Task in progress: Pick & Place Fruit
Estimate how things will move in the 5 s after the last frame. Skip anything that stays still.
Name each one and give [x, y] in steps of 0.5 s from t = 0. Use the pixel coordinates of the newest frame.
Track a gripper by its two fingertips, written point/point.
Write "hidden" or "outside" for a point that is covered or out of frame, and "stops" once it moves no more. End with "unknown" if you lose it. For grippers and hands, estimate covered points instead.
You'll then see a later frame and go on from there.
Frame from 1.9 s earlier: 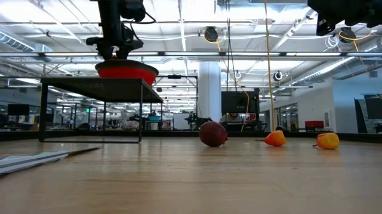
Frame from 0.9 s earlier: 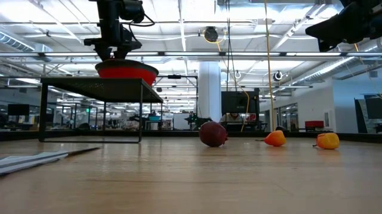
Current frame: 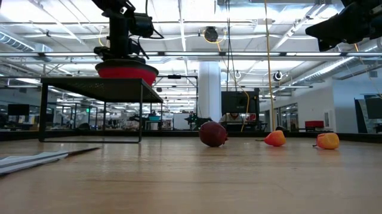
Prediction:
robot's left gripper: [117, 79]/[125, 82] [117, 80]/[126, 83] [116, 79]/[128, 83] [125, 57]/[138, 55] [135, 38]/[147, 27] [137, 20]/[148, 5] [148, 11]/outside [133, 15]/outside [111, 16]/outside [96, 18]/outside [86, 21]/outside
robot's right gripper: [306, 33]/[306, 33] [306, 32]/[306, 32] [306, 32]/[306, 32] [306, 32]/[306, 32] [306, 34]/[306, 35] [305, 54]/[305, 54] [302, 40]/[302, 40] [283, 28]/[283, 28] [240, 23]/[237, 26] [209, 29]/[205, 38] [202, 40]/[200, 52]

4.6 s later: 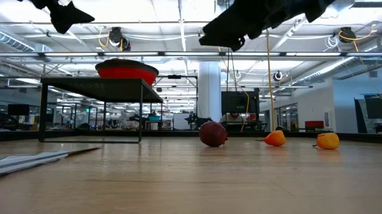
dark red pomegranate: [213, 134] [213, 134] [213, 134] [213, 134] [213, 134] [211, 121] [211, 68] [216, 14] [220, 0] hidden hidden
robot's left gripper: [94, 18]/outside [84, 23]/outside [79, 26]/[63, 2] [79, 26]/[63, 1] [79, 26]/[63, 1] [79, 27]/[65, 0] [82, 13]/outside outside outside outside outside
robot's right gripper: [204, 31]/[201, 41] [205, 47]/[203, 59] [202, 91]/[202, 97] [205, 131]/[204, 131] [206, 140]/[205, 138] [209, 140]/[209, 139] [200, 66]/[200, 73] [209, 3]/[207, 15] outside outside outside

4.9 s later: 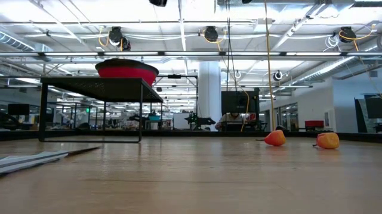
dark red pomegranate: hidden hidden [224, 0] [224, 0] [224, 0] [224, 0] [223, 0] [223, 0] hidden hidden [193, 5]
robot's left gripper: outside outside outside outside outside [227, 0]/outside [225, 4]/outside outside outside outside [191, 10]/outside
robot's right gripper: outside outside outside outside outside outside/[222, 4] [273, 5]/[261, 19] [297, 5]/[294, 8] outside [341, 14]/[341, 14] [334, 37]/[333, 37]

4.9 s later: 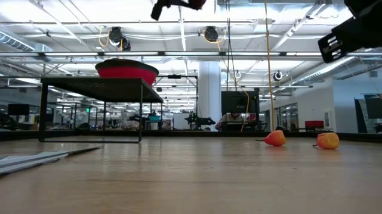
dark red pomegranate: [197, 1] [178, 23] [159, 35] [137, 42] hidden hidden hidden hidden hidden hidden hidden
robot's left gripper: [197, 5]/outside [178, 28]/[185, 17] [158, 40]/[166, 33] [135, 46]/[145, 43] [123, 53]/[134, 51] [125, 66]/[135, 65] [115, 69]/[126, 70] [116, 69]/[127, 70] [114, 74]/[125, 75] stops
robot's right gripper: [334, 32]/[334, 32] [334, 50]/[334, 50] [325, 72]/[325, 72] [317, 76]/[317, 76] stops

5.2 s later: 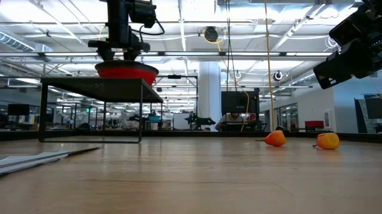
robot's left gripper: [113, 74]/[128, 75] [127, 51]/[142, 48] [143, 33]/[152, 29] [153, 21]/[154, 21] [154, 6]/[154, 6] outside outside outside [93, 2]/[92, 2] [82, 11]/[81, 11] [78, 15]/[78, 15]
robot's right gripper: [316, 73]/[316, 74] [316, 73]/[316, 73] [316, 73]/[316, 73] [316, 73]/[316, 73] [316, 70]/[316, 70] [320, 68]/[319, 68] [309, 63]/[309, 63] [305, 62]/[305, 62] [342, 59]/[342, 59] outside outside

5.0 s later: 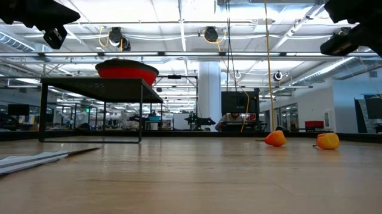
round orange: hidden hidden hidden hidden hidden hidden hidden hidden hidden [359, 91] [294, 42]
robot's left gripper: [78, 15]/[78, 15] [78, 15]/[78, 15] [78, 16]/[78, 15] [79, 16]/[78, 15] [79, 16]/[78, 15] [79, 16]/[78, 15] [79, 16]/[78, 15] [79, 16]/[78, 14] [79, 16]/[78, 14] [82, 19]/[81, 17] [94, 3]/outside
robot's right gripper: outside outside outside outside outside outside outside outside outside [373, 95]/[357, 98] [298, 50]/[288, 53]

